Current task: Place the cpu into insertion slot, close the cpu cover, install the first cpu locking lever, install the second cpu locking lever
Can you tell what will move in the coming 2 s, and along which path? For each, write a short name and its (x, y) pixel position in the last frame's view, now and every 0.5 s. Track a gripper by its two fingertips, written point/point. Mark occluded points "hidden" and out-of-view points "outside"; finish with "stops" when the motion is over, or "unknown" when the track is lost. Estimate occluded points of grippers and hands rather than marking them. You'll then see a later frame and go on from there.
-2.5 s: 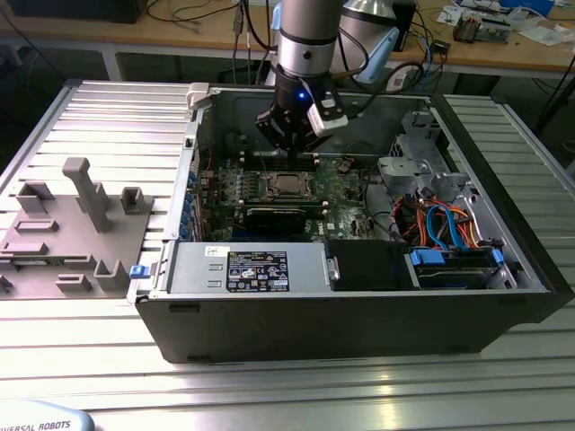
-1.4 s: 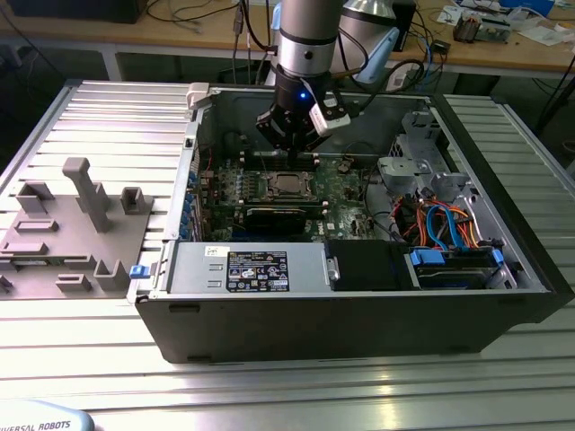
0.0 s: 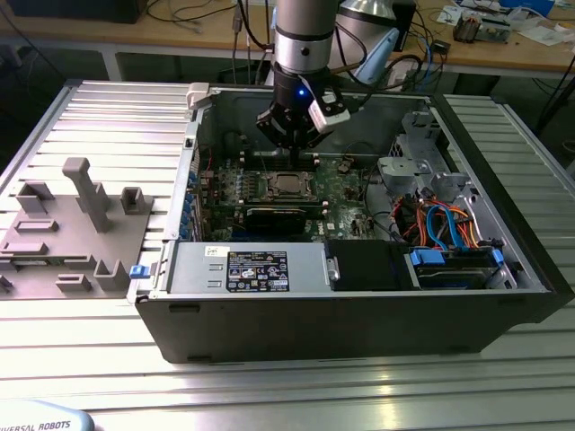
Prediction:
gripper: (292, 164)/(291, 164) (283, 164)/(283, 164) (280, 164)/(279, 164) stops

